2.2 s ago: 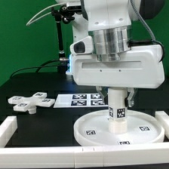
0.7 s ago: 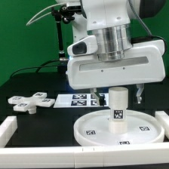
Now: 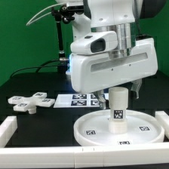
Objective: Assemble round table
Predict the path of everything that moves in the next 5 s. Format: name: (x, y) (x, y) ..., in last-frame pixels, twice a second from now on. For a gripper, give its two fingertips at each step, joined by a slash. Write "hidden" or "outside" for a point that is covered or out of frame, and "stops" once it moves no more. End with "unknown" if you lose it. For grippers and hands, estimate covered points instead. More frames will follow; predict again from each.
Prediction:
gripper: (107, 107)/(132, 100) (113, 108)/(126, 99) (117, 108)/(122, 99) (126, 107)/(117, 99) (132, 107)/(113, 100) (126, 107)/(112, 102) (124, 107)/(111, 102) (119, 108)/(114, 102) (113, 108)/(116, 102) (111, 108)/(121, 103) (109, 107)/(125, 104)

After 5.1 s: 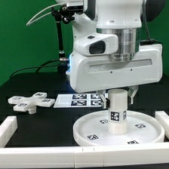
gripper: (109, 107)/(125, 104) (109, 106)/(128, 105) (109, 105)/(128, 106) (114, 104)/(126, 108) (118, 102)/(125, 108) (111, 103)/(129, 109) (105, 105)/(133, 105) (105, 105)/(135, 100) (107, 107)/(131, 99) (112, 110)/(126, 99) (117, 110)/(118, 99)

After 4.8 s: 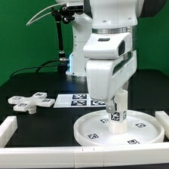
gripper: (113, 111)/(122, 99) (124, 110)/(117, 99) (129, 110)/(115, 99) (128, 110)/(111, 99) (124, 107)/(114, 101) (120, 108)/(117, 101) (116, 107)/(122, 101) (113, 107)/(125, 102) (109, 106)/(127, 103) (109, 105)/(128, 104) (110, 104)/(127, 105)

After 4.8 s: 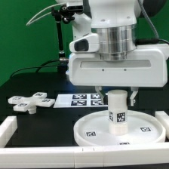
gripper: (109, 104)/(128, 105) (109, 104)/(130, 106) (107, 98)/(135, 98) (105, 95)/(133, 94) (84, 98)/(111, 95) (82, 98)/(108, 95) (55, 100)/(80, 98) (52, 101)/(77, 99) (26, 100)/(51, 97) (23, 100)/(47, 97) (15, 98)/(39, 96)

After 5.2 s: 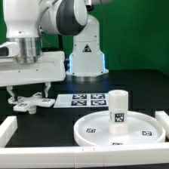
white cross-shaped table base: (31, 102) (34, 101) (36, 101) (37, 101) (37, 101) (37, 101) (37, 101) (36, 100) (35, 100) (37, 99) (46, 97)
gripper: (16, 100)/(40, 97) (18, 103)/(42, 100) (19, 100)/(43, 97) (21, 101)/(44, 98) (23, 100)/(46, 99) (22, 100)/(45, 100) (25, 102)/(47, 101) (25, 106)/(47, 104) (27, 105)/(41, 104) (28, 105)/(42, 103) (42, 102)/(57, 99)

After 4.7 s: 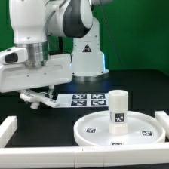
white cross-shaped table base: (38, 98) (52, 95) (66, 92) (76, 89) (90, 79) (102, 76) (121, 73) (129, 74) (128, 77) (124, 81) (121, 83)
gripper: (30, 103)/(44, 101) (42, 102)/(56, 99) (61, 97)/(76, 93) (65, 96)/(79, 91) (81, 84)/(96, 78) (95, 82)/(110, 75) (106, 81)/(121, 72) (119, 83)/(134, 73) (119, 84)/(133, 75) (113, 89)/(128, 80) (112, 92)/(127, 82)

